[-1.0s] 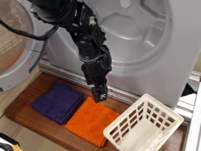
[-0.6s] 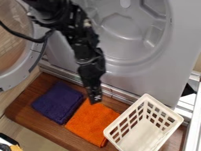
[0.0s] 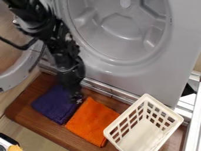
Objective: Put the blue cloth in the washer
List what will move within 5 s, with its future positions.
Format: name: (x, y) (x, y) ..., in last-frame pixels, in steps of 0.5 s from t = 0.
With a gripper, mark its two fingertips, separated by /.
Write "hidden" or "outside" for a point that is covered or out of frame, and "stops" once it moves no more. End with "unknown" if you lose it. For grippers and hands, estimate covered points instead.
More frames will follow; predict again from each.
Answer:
dark blue cloth: (57, 103) (57, 103) (57, 103) (60, 99) (63, 96) (68, 90) (83, 74) (98, 58) (114, 42) (114, 44) (114, 46)
black robot gripper: (72, 104)/(81, 103) (63, 115)/(71, 112) (61, 117)/(68, 114) (64, 111)/(71, 109) (67, 105)/(73, 105) (72, 98)/(78, 98) (86, 81)/(92, 82) (99, 65)/(105, 66) (113, 49)/(118, 49) (112, 52)/(118, 52) (111, 55)/(118, 54)

